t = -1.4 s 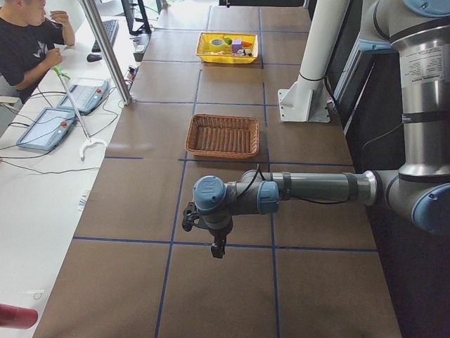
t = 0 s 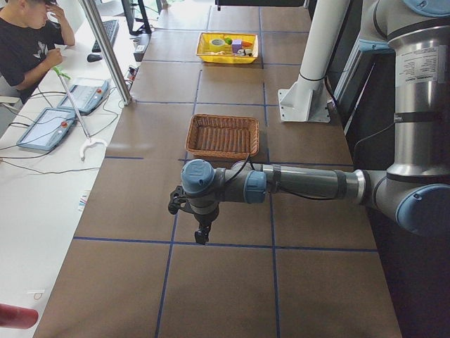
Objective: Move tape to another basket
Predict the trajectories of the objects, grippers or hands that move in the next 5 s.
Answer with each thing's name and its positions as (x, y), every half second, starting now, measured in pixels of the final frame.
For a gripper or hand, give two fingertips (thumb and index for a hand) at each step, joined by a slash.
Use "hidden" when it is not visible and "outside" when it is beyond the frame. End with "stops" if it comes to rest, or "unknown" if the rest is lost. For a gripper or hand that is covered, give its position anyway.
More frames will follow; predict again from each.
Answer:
yellow tape roll: (217, 45) (217, 45) (217, 45) (217, 45) (217, 45) (217, 46) (216, 46) (215, 46) (212, 42) (208, 36) (205, 36)
human hand on the right: (51, 12)/(46, 5) (53, 16)/(49, 9) (55, 19)/(52, 13) (58, 24)/(58, 21) (57, 27)/(57, 23) (54, 29)/(53, 24) (51, 25)/(49, 19) (47, 16)/(44, 8) (47, 15)/(44, 7) stops
robot's left gripper: (203, 236)/(212, 213) (202, 235)/(211, 211) (202, 235)/(212, 212) (202, 235)/(212, 212) (202, 235)/(212, 212) (202, 235)/(212, 211) (202, 235)/(212, 211) (202, 235)/(212, 211) (200, 234)/(210, 211) (192, 225)/(203, 202) (186, 196)/(195, 175)
robot's right gripper: (216, 18)/(214, 12) (214, 27)/(211, 22) (214, 35)/(210, 29) (216, 40)/(213, 34) (217, 45)/(214, 38) (217, 46)/(214, 40) (217, 47)/(215, 43) (215, 46)/(214, 45) (211, 39)/(210, 38) (207, 35)/(207, 34) (205, 38)/(205, 37)

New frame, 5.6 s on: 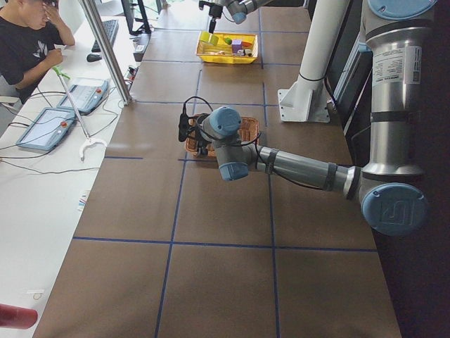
yellow tape roll: (209, 39) (216, 36) (225, 32) (234, 28) (242, 24) (249, 20) (254, 18) (255, 19) stops
human hand on the left: (59, 49)/(60, 54) (59, 49)/(60, 54) (59, 49)/(60, 54) (59, 49)/(60, 54) (59, 49)/(60, 54) (59, 49)/(60, 54) (59, 49)/(60, 54) (59, 49)/(60, 54) (59, 49)/(60, 54) (53, 36)/(56, 38) (44, 16)/(48, 16)
human hand on the right: (46, 13)/(44, 6) (46, 10)/(44, 3) (46, 10)/(44, 3) (47, 12)/(45, 5) (49, 15)/(47, 9) (52, 19)/(49, 12) (53, 21)/(49, 16) (51, 23)/(46, 18) (49, 25)/(44, 21) (50, 28)/(46, 23) (53, 30)/(50, 26)
robot's left gripper: (197, 152)/(199, 130) (215, 111)/(215, 88) (235, 72)/(235, 50) (253, 43)/(253, 21) (256, 35)/(257, 13) (261, 30)/(261, 8) (261, 28)/(262, 7) (261, 28)/(261, 7) (262, 27)/(262, 6) (263, 26)/(263, 5) (264, 23)/(263, 7)
robot's right gripper: (209, 42)/(209, 43) (216, 42)/(215, 44) (223, 39)/(223, 41) (236, 37)/(235, 40) (249, 32)/(249, 36) (253, 31)/(253, 34) (256, 33)/(255, 36) (259, 34)/(259, 38) (262, 36)/(262, 40) stops

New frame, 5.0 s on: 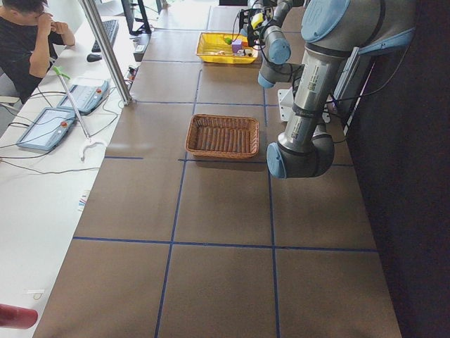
yellow tape roll: (259, 20) (259, 20) (259, 20) (257, 21) (255, 22) (246, 31) (235, 48) (226, 77) (222, 100) (222, 118) (222, 132)
human hand on the left: (44, 15)/(48, 14) (46, 17)/(51, 15) (43, 16)/(47, 15) (44, 18)/(49, 16) (47, 20)/(53, 17) (45, 18)/(51, 17) (41, 16)/(46, 16) (41, 16)/(46, 17) (38, 16)/(43, 17) (31, 17)/(37, 16) (26, 17)/(32, 15)
human hand on the right: (53, 30)/(50, 26) (55, 33)/(53, 28) (54, 33)/(51, 28) (55, 33)/(51, 28) (55, 33)/(52, 28) (56, 32)/(53, 27) (56, 30)/(53, 24) (56, 24)/(54, 18) (54, 20)/(53, 14) (50, 18)/(49, 10) (47, 16)/(46, 8)
robot's left gripper: (263, 22)/(263, 8) (264, 16)/(263, 11) (263, 14)/(263, 10) (262, 14)/(262, 9) (260, 13)/(259, 9) (250, 23)/(249, 19) (235, 44)/(235, 39) (225, 70)/(225, 66) (219, 101)/(219, 98) (218, 123)/(218, 120) (224, 131)/(224, 128)
robot's right gripper: (262, 36)/(262, 40) (265, 38)/(264, 41) (266, 30)/(264, 46) (265, 28)/(263, 46) (266, 24)/(264, 41) (251, 29)/(250, 43) (229, 37)/(231, 45) (220, 45)/(222, 45) (216, 41)/(216, 35) (216, 25)/(213, 18) (217, 21)/(214, 14)

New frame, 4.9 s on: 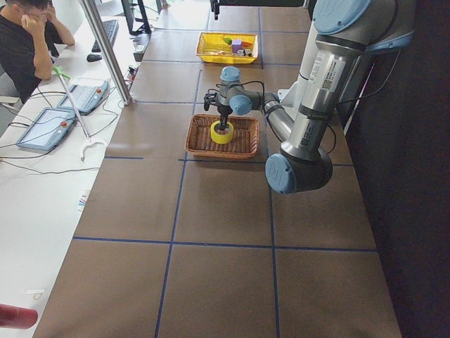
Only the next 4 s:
human hand on the left: (25, 17)/(32, 15) (28, 18)/(32, 15) (29, 18)/(33, 15) (28, 18)/(32, 15) (26, 17)/(32, 15) (27, 17)/(32, 15) (29, 17)/(33, 15) (34, 18)/(40, 15) (44, 20)/(50, 17)
robot's left gripper: (223, 130)/(223, 128) (221, 132)/(223, 123) (203, 146)/(211, 133) (186, 196)/(198, 179) (203, 239)/(210, 214) (217, 253)/(222, 227) (217, 256)/(222, 231) stops
robot's right gripper: (217, 22)/(214, 15) (217, 20)/(214, 14) (219, 12)/(215, 6) (225, 6)/outside (227, 6)/(225, 0) stops

